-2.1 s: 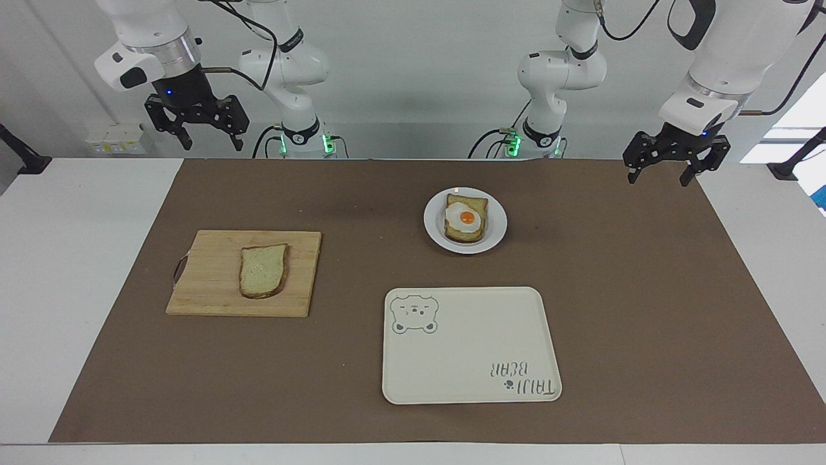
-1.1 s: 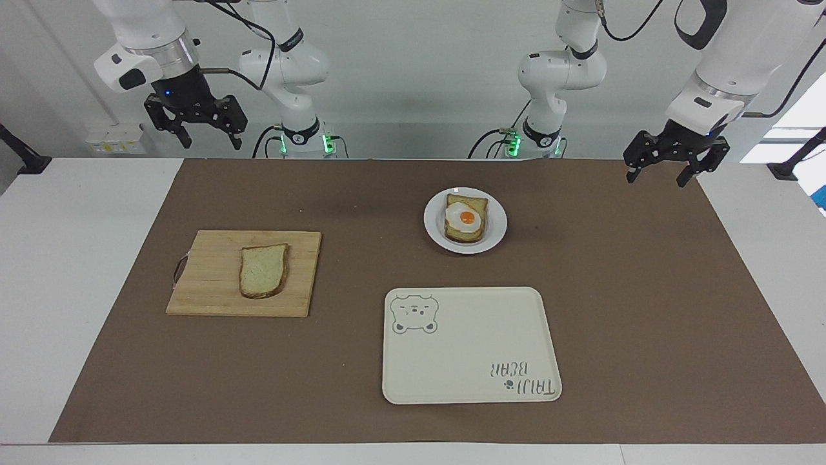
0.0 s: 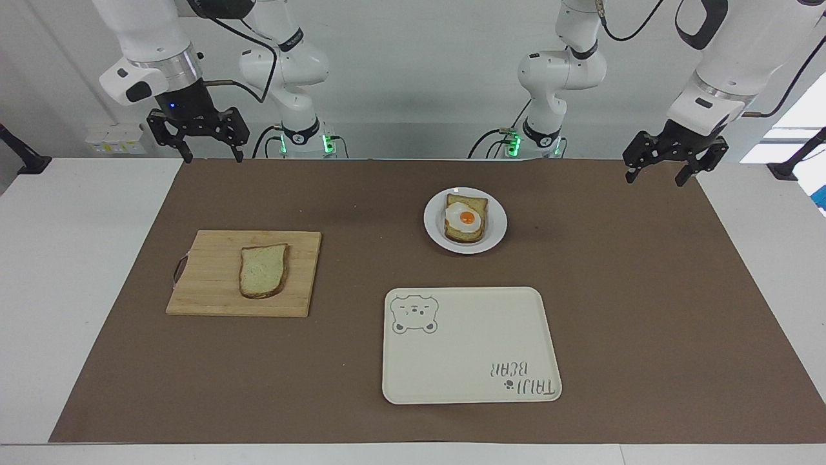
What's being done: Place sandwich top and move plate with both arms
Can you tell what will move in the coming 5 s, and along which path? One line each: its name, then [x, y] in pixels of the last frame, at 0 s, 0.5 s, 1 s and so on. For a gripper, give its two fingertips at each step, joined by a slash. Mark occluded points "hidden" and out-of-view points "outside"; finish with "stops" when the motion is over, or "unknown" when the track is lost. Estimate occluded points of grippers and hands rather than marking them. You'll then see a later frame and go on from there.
robot's right gripper: [191, 159]/[238, 159] [190, 162]/[237, 161] [189, 163]/[236, 162] [190, 163]/[237, 162] [190, 163]/[237, 162] [191, 164]/[238, 162] [208, 226]/[251, 221] [219, 266]/[258, 261] [222, 281]/[257, 273] [228, 283]/[263, 275] [239, 283]/[261, 278]

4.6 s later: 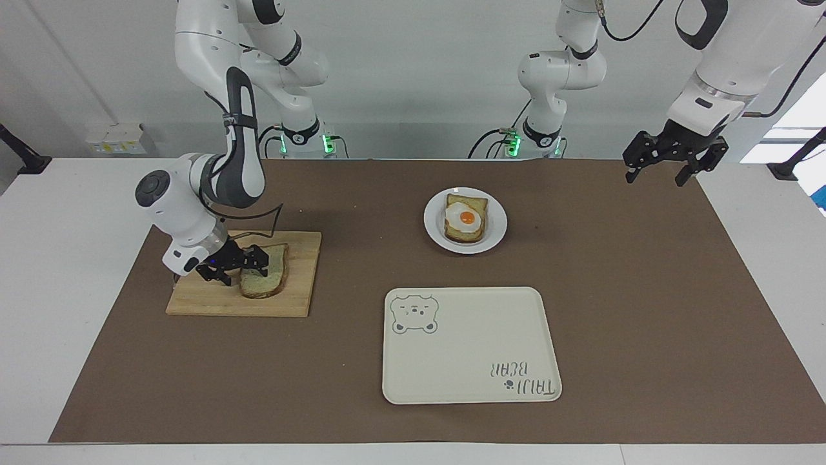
plain bread slice: [263, 270] [265, 271] [267, 273] [273, 269] [302, 260] [354, 248] [411, 223] [454, 207] [468, 211] stops
robot's left gripper: [633, 179]/[679, 181] [633, 179]/[679, 181] [633, 179]/[679, 181] [633, 179]/[679, 181] [633, 179]/[679, 181] [633, 179]/[679, 181] [625, 178]/[671, 181] [613, 180]/[657, 184] [598, 185]/[631, 198] [579, 194]/[607, 208] [546, 207]/[572, 221]
robot's right gripper: [230, 283]/[264, 274] [241, 284]/[256, 280] [245, 283]/[249, 282] [248, 280]/[250, 279] [279, 266]/[281, 266] [330, 256]/[332, 255] [391, 231]/[393, 230] [442, 210]/[444, 209] [450, 219]/[452, 219] [451, 218]/[453, 217] [442, 220]/[455, 219]

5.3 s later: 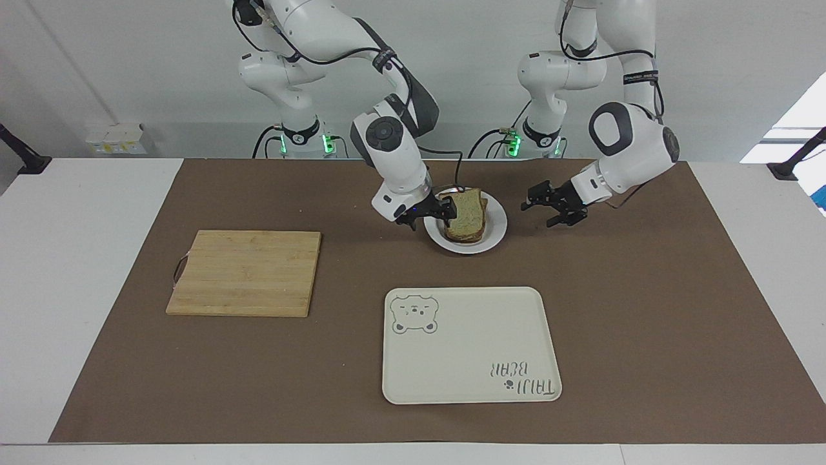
plain bread slice: [463, 213] [461, 213] [461, 213] [463, 196] [466, 200] [472, 204] [481, 220] [481, 251] [477, 288] [468, 304] [469, 310]
white round plate: [465, 220] [465, 220] [465, 220] [463, 216] [466, 219] [474, 226] [485, 244] [486, 278] [484, 317] [475, 333] [474, 336]
toast with fried egg: [466, 218] [466, 218] [466, 218] [463, 215] [466, 218] [473, 224] [484, 240] [485, 274] [482, 312] [474, 329] [474, 332]
robot's left gripper: [523, 210]/[547, 225] [503, 216]/[518, 226] [488, 219]/[498, 227] [489, 222]/[491, 224] [492, 226]/[494, 227] [501, 230]/[503, 231] [515, 243]/[517, 244] [520, 271]/[521, 272] [518, 311]/[520, 312] [507, 327]/[509, 328] [527, 326]/[545, 333]
robot's right gripper: [414, 229]/[445, 226] [353, 231]/[391, 232] [305, 221]/[345, 226] [267, 186]/[309, 193] [210, 173]/[248, 185] [165, 163]/[203, 175] [190, 161]/[234, 166] [197, 159]/[241, 163] [181, 155]/[226, 158] stops

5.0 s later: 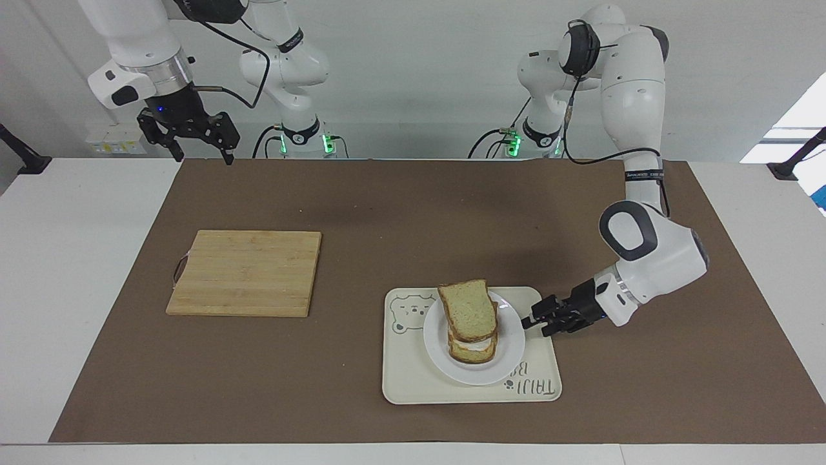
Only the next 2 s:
robot's left gripper: [527, 326]/[544, 333] [573, 293]/[601, 302] [625, 246]/[666, 248] [650, 189]/[697, 188] [638, 172]/[683, 172]

